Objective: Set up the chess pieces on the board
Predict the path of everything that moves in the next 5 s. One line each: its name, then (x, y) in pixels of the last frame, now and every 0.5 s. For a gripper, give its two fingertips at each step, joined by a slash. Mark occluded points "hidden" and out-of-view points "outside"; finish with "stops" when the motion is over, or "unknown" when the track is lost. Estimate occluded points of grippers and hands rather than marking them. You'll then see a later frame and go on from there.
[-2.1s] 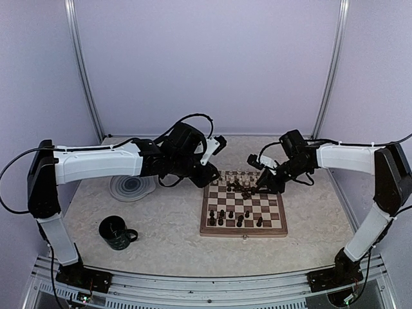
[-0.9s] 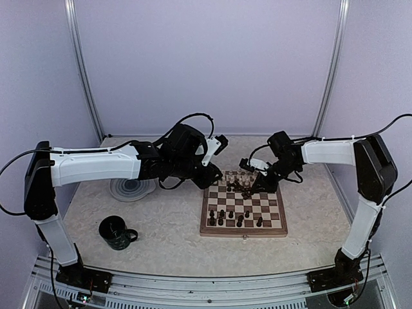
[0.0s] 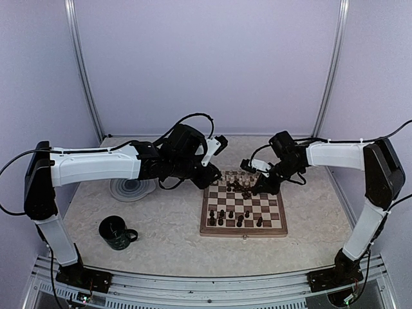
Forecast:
dark pawn: (254, 192) (256, 205) (256, 213) (257, 216) stops
dark pawn: (237, 184) (237, 184) (237, 184) (237, 184) (237, 184) (237, 184) (237, 184) (237, 184) (237, 184) (239, 186) (245, 192)
robot's right gripper: (254, 192)/(254, 190) (256, 204)/(256, 202) (256, 212)/(256, 210) (257, 215)/(257, 213) (256, 216)/(256, 211) (256, 194)/(256, 190) (252, 189)/(254, 184) (249, 187)/(251, 181) (249, 192)/(251, 186) (250, 195)/(251, 190) (254, 196)/(254, 195)

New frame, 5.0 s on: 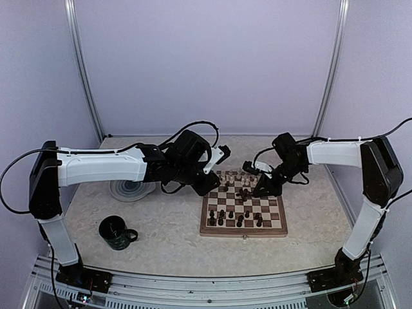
dark knight: (250, 194) (249, 190) (248, 185) (247, 185) (246, 186) (246, 186) (249, 175) (252, 148) (253, 151) (254, 159) (263, 191)
robot's left gripper: (212, 177)/(219, 185) (225, 182)/(232, 188) (234, 181)/(239, 181) (241, 185)/(245, 184) (241, 187)/(245, 186) (242, 187)/(244, 187) (241, 174)/(243, 173) (246, 151)/(246, 150) (248, 153)/(248, 152) (245, 155)/(249, 153) (219, 151)/(226, 152)
robot's right gripper: (254, 196)/(254, 194) (253, 193)/(253, 191) (253, 186)/(253, 184) (250, 187)/(250, 185) (250, 189)/(250, 186) (248, 190)/(248, 187) (257, 164)/(258, 156) (254, 155)/(252, 149) (255, 153)/(253, 150) (255, 154)/(255, 152) (268, 194)/(268, 192)

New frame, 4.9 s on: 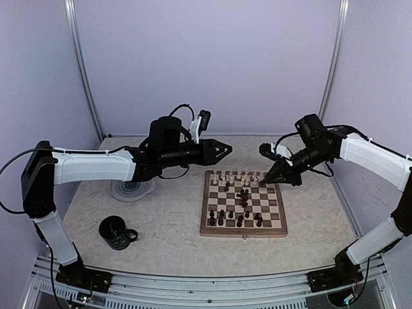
dark knight: (262, 183) (268, 223) stops
dark rook: (227, 187) (227, 187) (227, 187) (227, 187) (227, 187) (227, 187) hidden hidden hidden hidden (234, 175)
robot's left gripper: (224, 149)/(231, 149) (214, 153)/(222, 153) (215, 154)/(222, 155) (215, 155)/(223, 156) (215, 160)/(222, 161) (222, 181)/(230, 184) (223, 188)/(231, 191) (224, 187)/(232, 190) (223, 188)/(229, 190) (218, 194)/(221, 196) (229, 179)/(231, 181)
robot's right gripper: (266, 181)/(266, 179) (271, 223)/(270, 220) (270, 222)/(270, 219) (268, 223)/(268, 219) (269, 224)/(268, 215) (272, 192)/(273, 184) (271, 192)/(273, 184) (270, 193)/(272, 184) (270, 194)/(272, 185) (270, 192)/(272, 184) (258, 161)/(259, 155)

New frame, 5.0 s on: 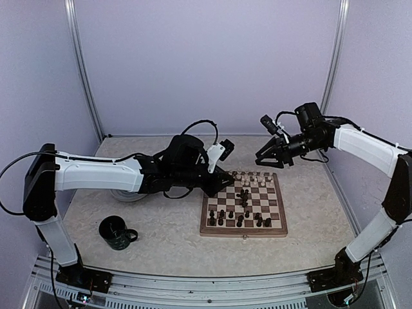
dark rook: (234, 175) (247, 174) (250, 176) (253, 179) (276, 201) (278, 217) (277, 223) stops
robot's left gripper: (230, 178)/(233, 181) (244, 177)/(247, 180) (247, 177)/(249, 180) (235, 167)/(245, 176) (207, 151)/(219, 158) (211, 155)/(223, 162) (211, 159)/(222, 166) (211, 159)/(222, 167) (214, 160)/(226, 168) (231, 183)/(241, 188) (235, 194)/(246, 199)
robot's right gripper: (257, 162)/(258, 156) (253, 168)/(250, 168) (251, 173)/(248, 173) (253, 174)/(253, 173) (280, 203)/(281, 201) (279, 222)/(279, 219) (276, 222)/(276, 220) (276, 225)/(276, 219) (272, 206)/(273, 195) (272, 183)/(275, 176) (278, 176)/(282, 168)

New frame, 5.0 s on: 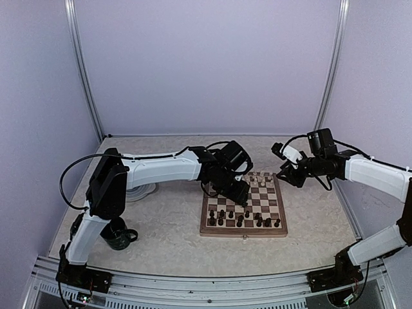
tall dark chess piece: (245, 201) hidden (244, 194) stops
robot's left gripper: (235, 195)/(246, 200) (234, 199)/(245, 205) (233, 200)/(241, 205) (231, 203)/(235, 205) (230, 201)/(235, 205) (238, 194)/(243, 198) (236, 201)/(239, 203) (234, 203)/(236, 204) (239, 195)/(241, 197) (241, 197)/(243, 198) (242, 197)/(244, 199)
robot's right gripper: (278, 176)/(282, 168) (277, 178)/(281, 170) (269, 182)/(272, 174) (261, 189)/(263, 183) (259, 191)/(261, 186) (261, 190)/(263, 185) (261, 189)/(264, 185) (263, 190)/(265, 186) (263, 189)/(264, 188) (261, 186)/(261, 186) (261, 186)/(260, 186)

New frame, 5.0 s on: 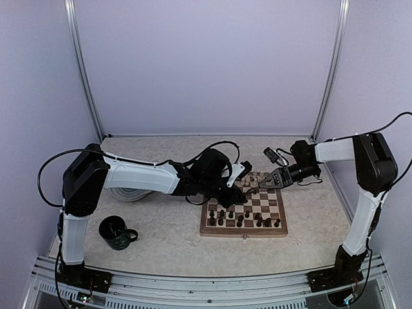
tall dark chess piece: (246, 193) (237, 200) (226, 197) (225, 201) stops
dark pawn: (254, 190) (256, 189) (259, 190) (256, 194) (252, 190) (245, 169) (245, 165) (244, 164) (244, 163) (245, 161) (246, 160)
robot's left gripper: (242, 197)/(244, 199) (235, 203)/(237, 204) (221, 193)/(223, 194) (221, 205)/(225, 206) (221, 202)/(227, 205) (229, 180)/(237, 186) (241, 169)/(250, 175) (247, 169)/(250, 171) (246, 168)/(249, 170) (246, 168)/(249, 171) (240, 172)/(246, 177)
robot's right gripper: (261, 186)/(260, 186) (262, 185)/(262, 185) (265, 186)/(266, 185) (260, 190)/(260, 189) (256, 187)/(256, 186) (251, 166)/(251, 166) (250, 163)/(250, 162) (250, 161)/(249, 161) (249, 160)/(249, 159) (250, 159)/(249, 159) (253, 155)/(252, 155)

